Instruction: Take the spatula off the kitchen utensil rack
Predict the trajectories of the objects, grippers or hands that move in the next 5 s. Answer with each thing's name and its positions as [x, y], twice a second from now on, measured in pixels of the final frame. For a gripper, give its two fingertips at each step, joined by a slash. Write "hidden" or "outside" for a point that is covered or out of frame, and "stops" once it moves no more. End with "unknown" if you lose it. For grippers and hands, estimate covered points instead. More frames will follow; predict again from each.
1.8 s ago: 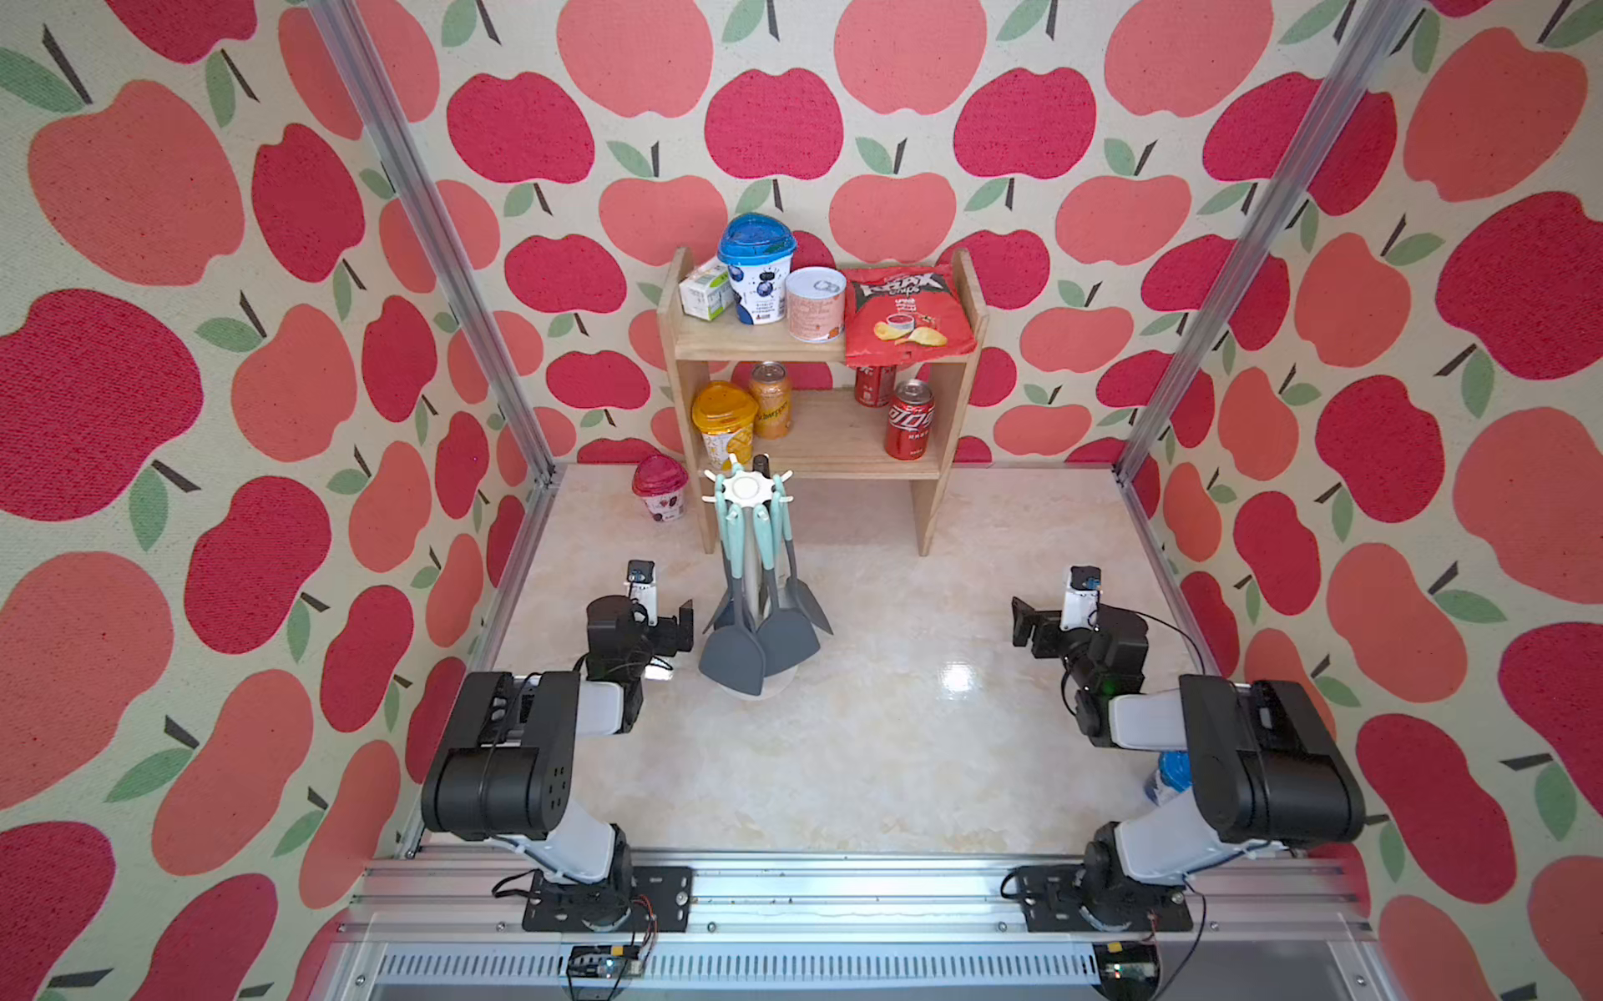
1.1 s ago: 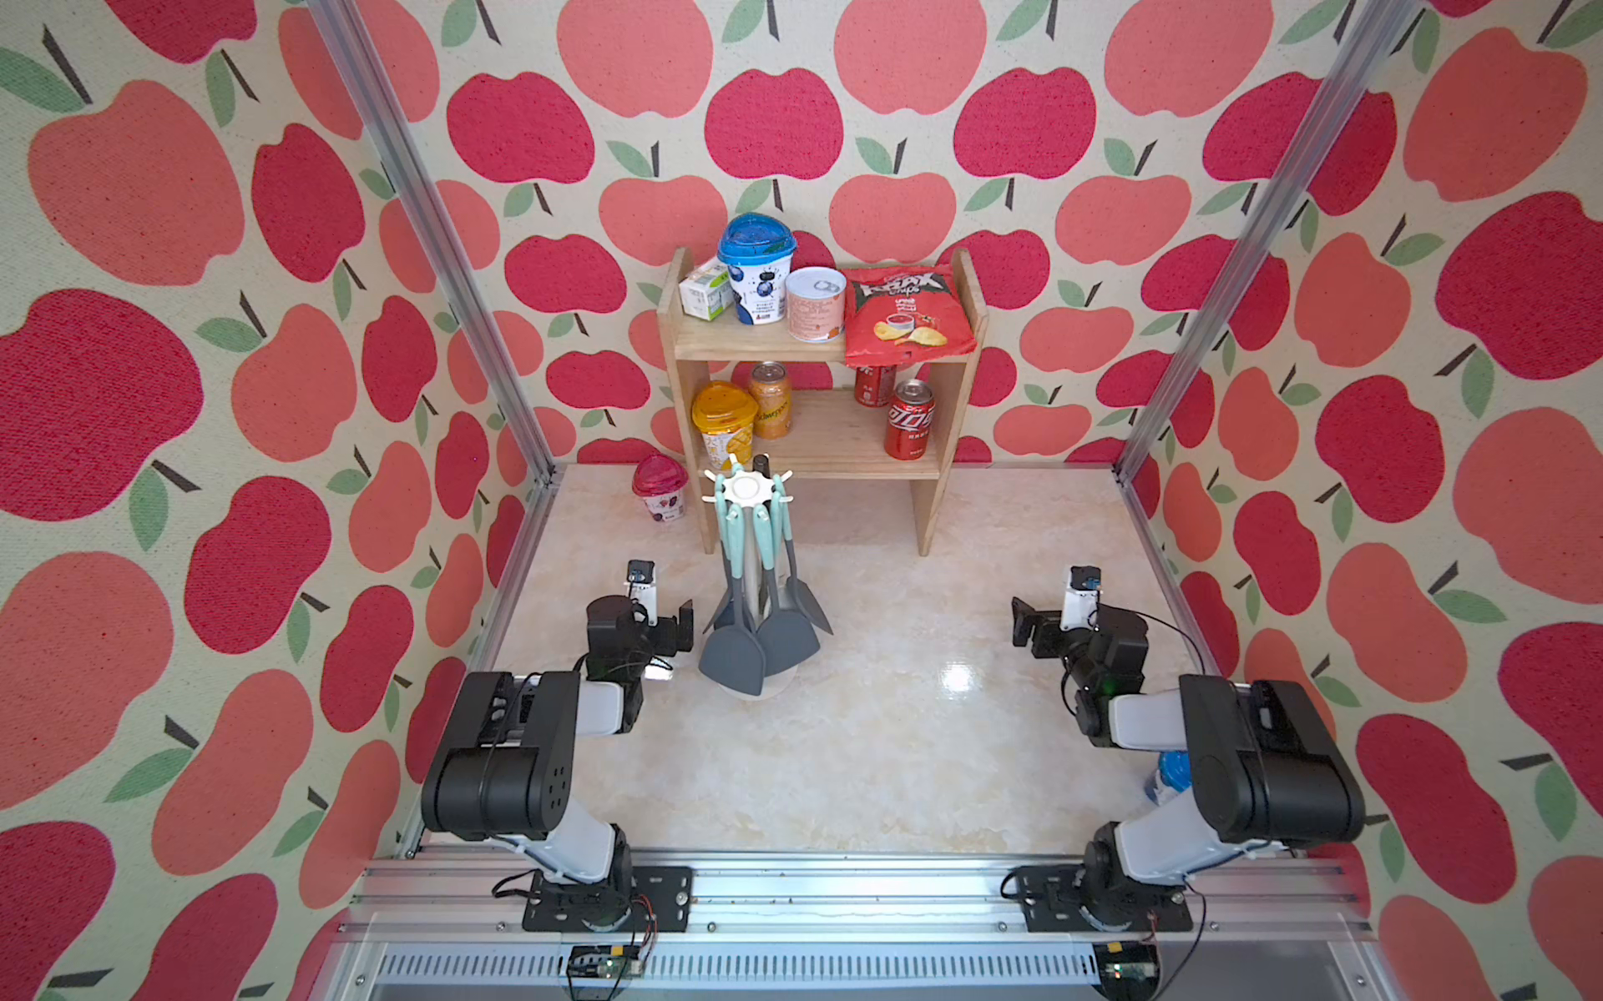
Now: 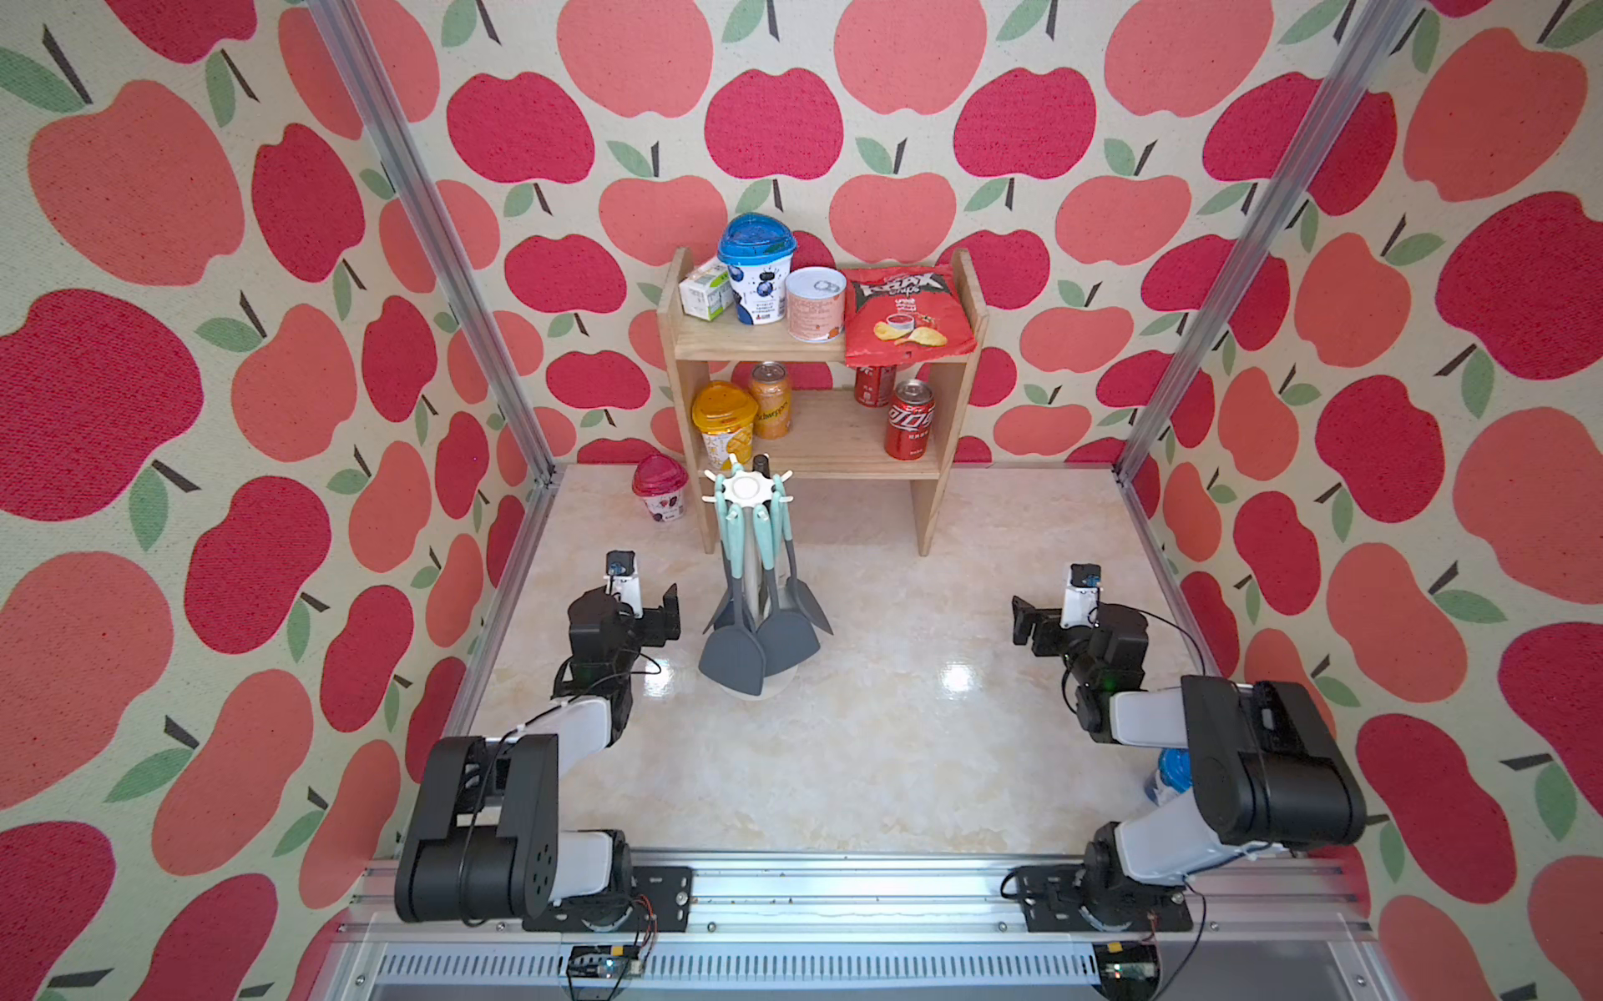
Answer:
robot's left gripper: [619, 584]/[674, 587] [603, 578]/[666, 578] [639, 594]/[695, 609] [691, 603]/[732, 626] [727, 585]/[754, 604] [751, 589]/[757, 594] stops
robot's right gripper: [1020, 593]/[1076, 593] [1004, 534]/[1060, 536] [965, 563]/[1016, 562] [905, 564]/[946, 555] [885, 557]/[920, 548] [859, 550]/[884, 537] [820, 551]/[839, 532] [802, 547]/[817, 524] [786, 556]/[798, 535] [782, 551]/[784, 547] [791, 543]/[794, 539]

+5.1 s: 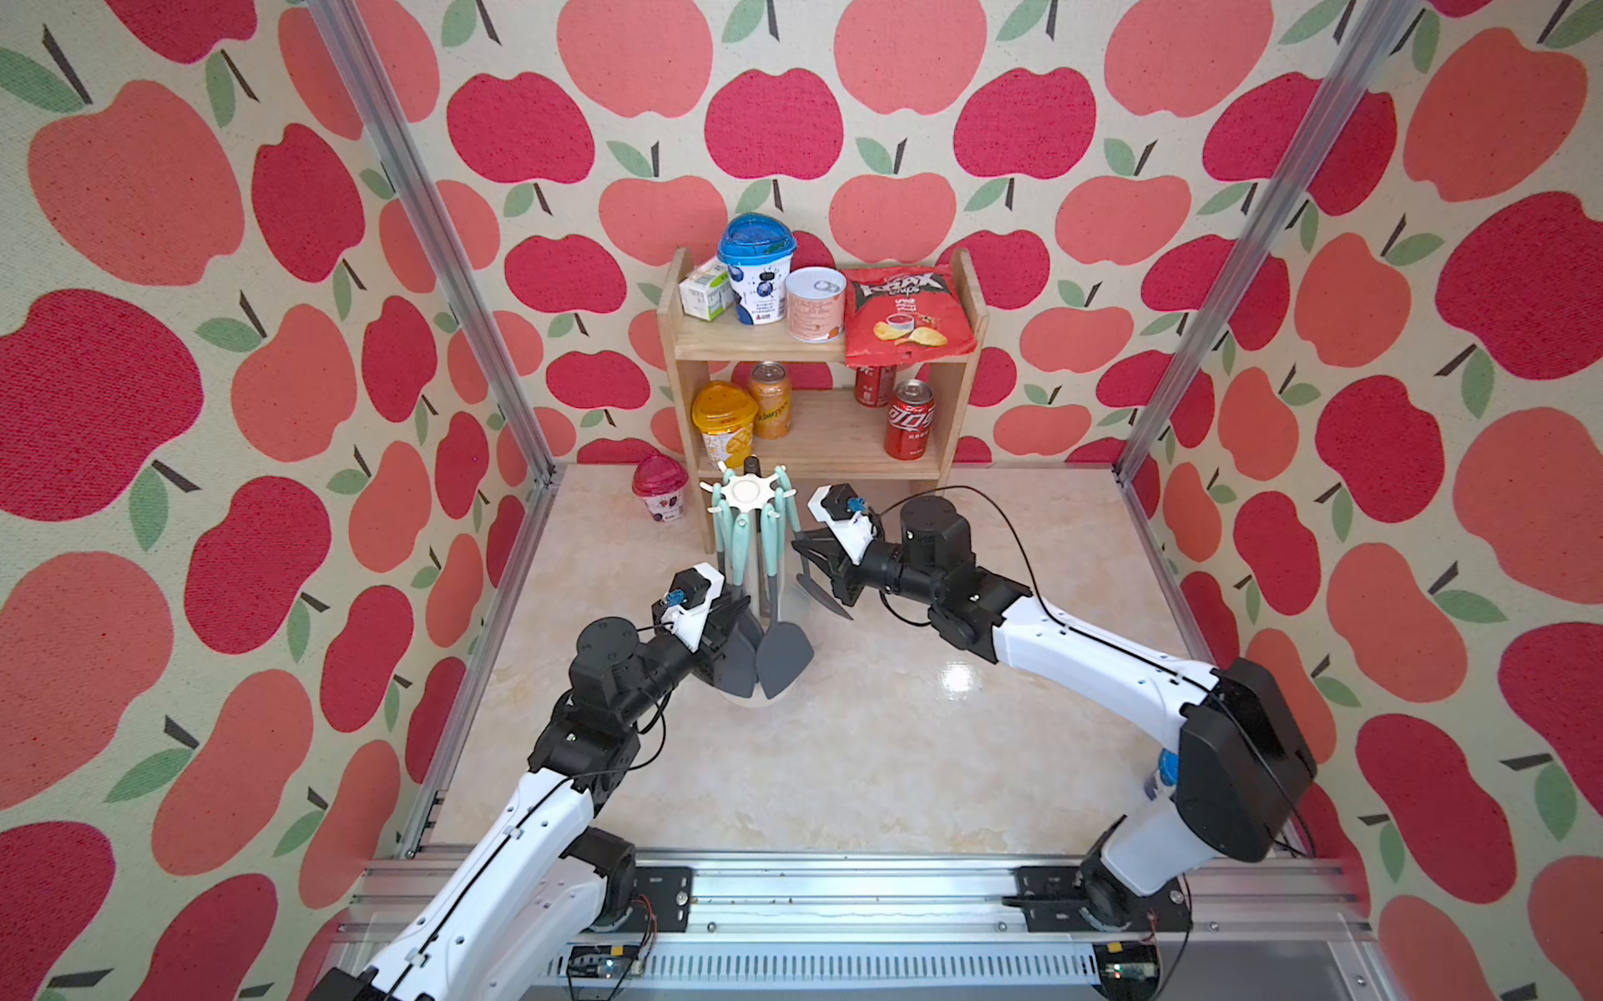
grey turner with mint handle: [809, 558] [842, 530] [929, 508] [998, 519] [1063, 501] [1074, 507] [1079, 523] [1090, 552] [1103, 577] [1100, 594] [1094, 603]
robot's right gripper: [796, 539]/[799, 536] [829, 516]/[832, 513] [922, 488]/[926, 486] [1000, 497]/[1005, 497] [1064, 478]/[1070, 478] [1069, 476]/[1075, 476] [1063, 484]/[1068, 484] [1085, 508]/[1091, 507] [1096, 533]/[1101, 533] [1097, 552]/[1101, 552] [1087, 563]/[1091, 563]

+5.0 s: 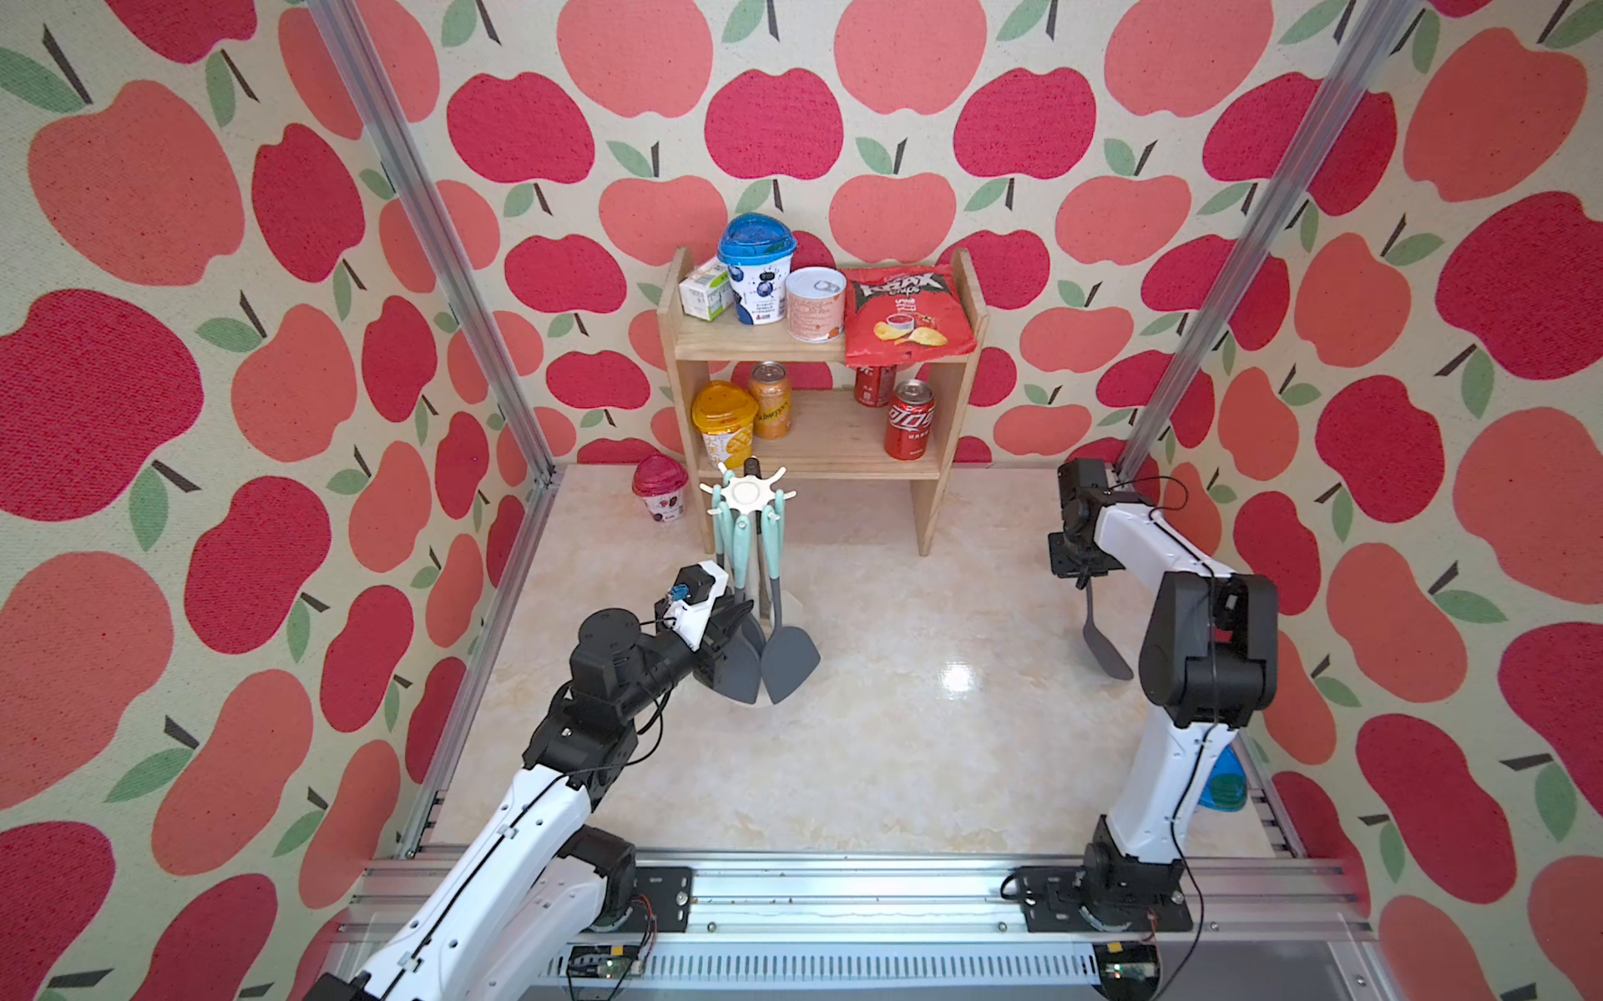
robot's right gripper: [1087, 563]/[1092, 563] [1079, 572]/[1084, 572] [1075, 585]/[1079, 584] [1065, 588]/[1075, 588] [1065, 589]/[1073, 589] [1043, 550]/[1065, 551] [950, 545]/[971, 539] [896, 565]/[912, 555] [860, 580]/[873, 568] [832, 588]/[845, 573] [803, 578]/[816, 563]

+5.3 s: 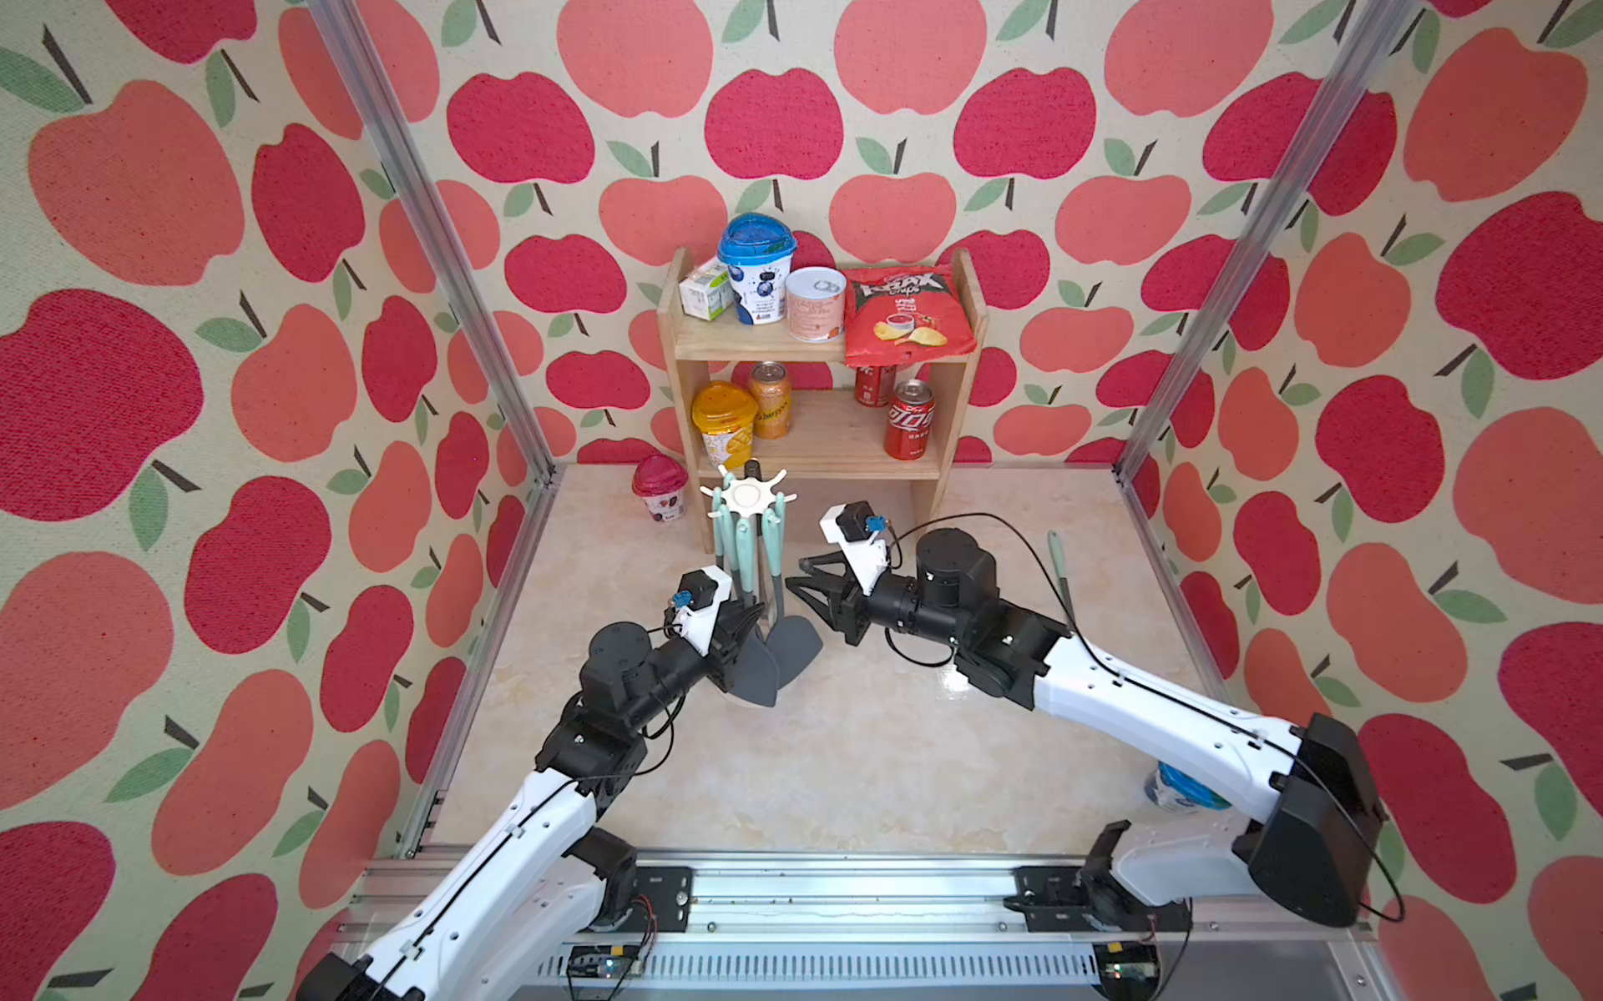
wide grey spatula with mint handle: [781, 608] [781, 608] [781, 608] [787, 610] [795, 614] [808, 615] [855, 595] [940, 561] [1003, 546] [1012, 557] [1013, 573]
robot's right gripper: [788, 578]/[801, 563] [774, 573]/[786, 557] [761, 581]/[771, 568] [767, 576]/[771, 570] [778, 582]/[782, 576] [794, 583]/[798, 577] [840, 560]/[846, 555] [930, 532]/[936, 529] [1002, 498]/[1009, 497] [1010, 506]/[1017, 505] [1002, 529]/[1009, 529]

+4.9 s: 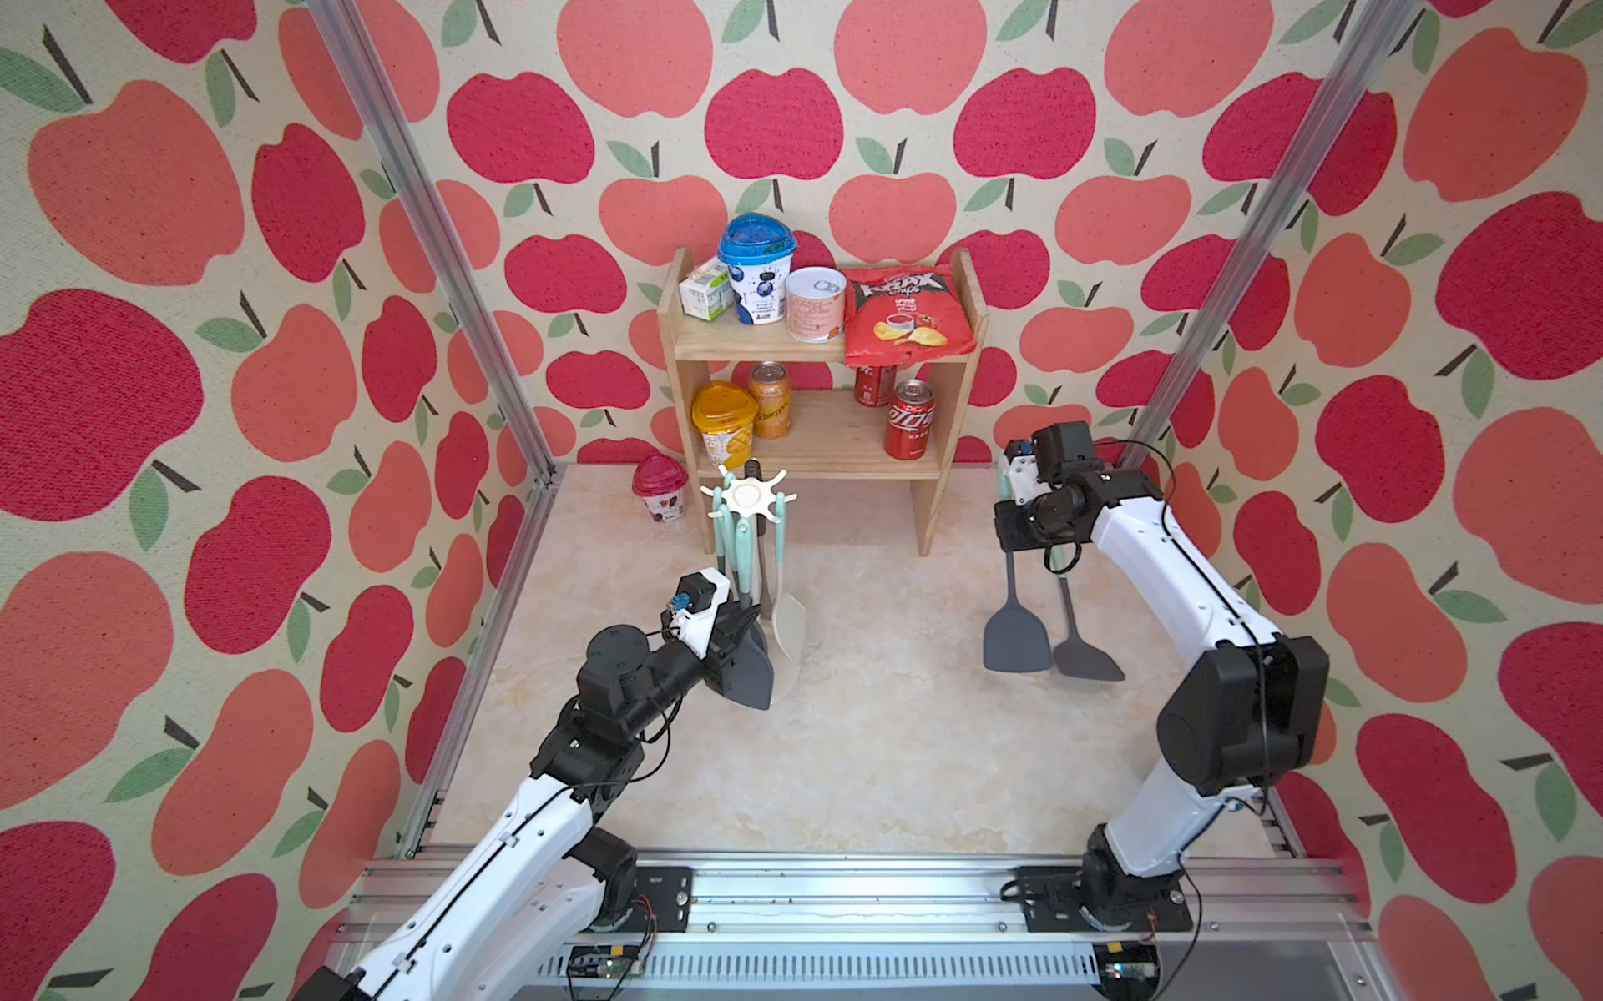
wide grey spatula with mint handle: [1012, 573] [1012, 577] [1008, 587] [1003, 599] [1004, 604] [1011, 611] [1021, 616] stops
robot's right gripper: [1002, 529]/[1008, 529] [1004, 535]/[1010, 534] [1003, 538]/[1009, 538] [993, 550]/[999, 550] [993, 555]/[998, 555] [1003, 570]/[1008, 570] [1014, 573]/[1019, 574] [1013, 582]/[1019, 582] [1007, 578]/[1024, 581] [1004, 551]/[1027, 552] [979, 546]/[998, 544]

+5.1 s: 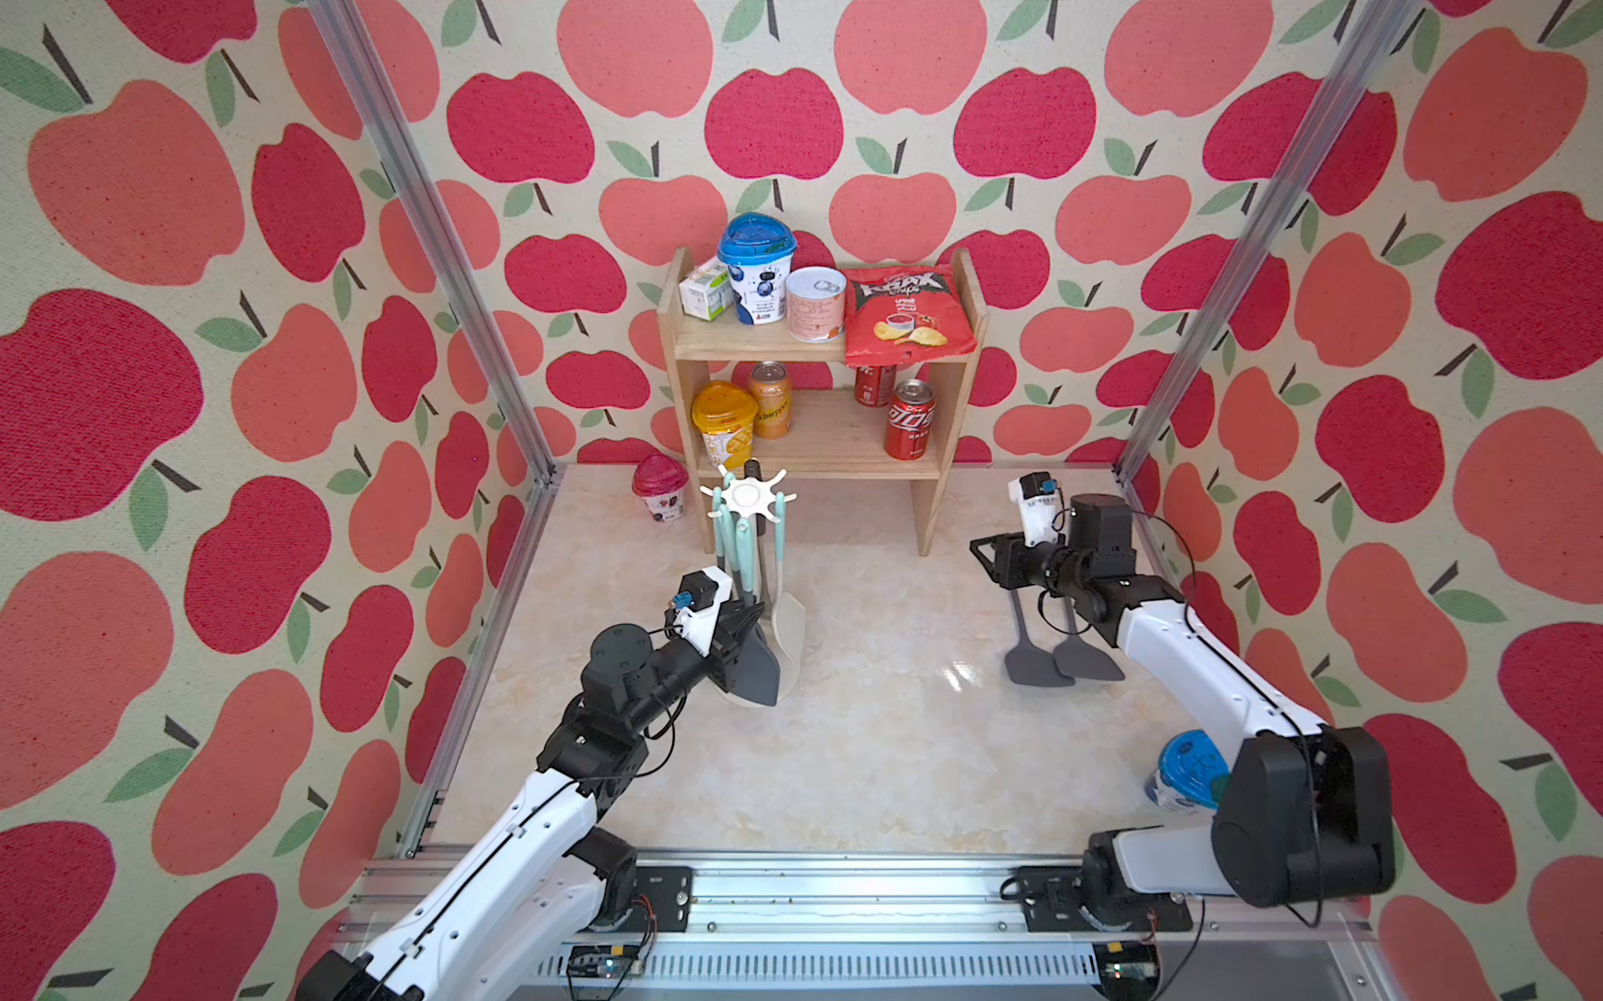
robot's right gripper: [974, 542]/[993, 539] [924, 549]/[939, 540] [879, 572]/[890, 558] [831, 579]/[841, 562] [807, 570]/[816, 551] [797, 566]/[807, 545] [797, 568]/[806, 546] [781, 566]/[789, 542] [767, 575]/[773, 557] [769, 568]/[771, 562] [783, 567]/[786, 560]

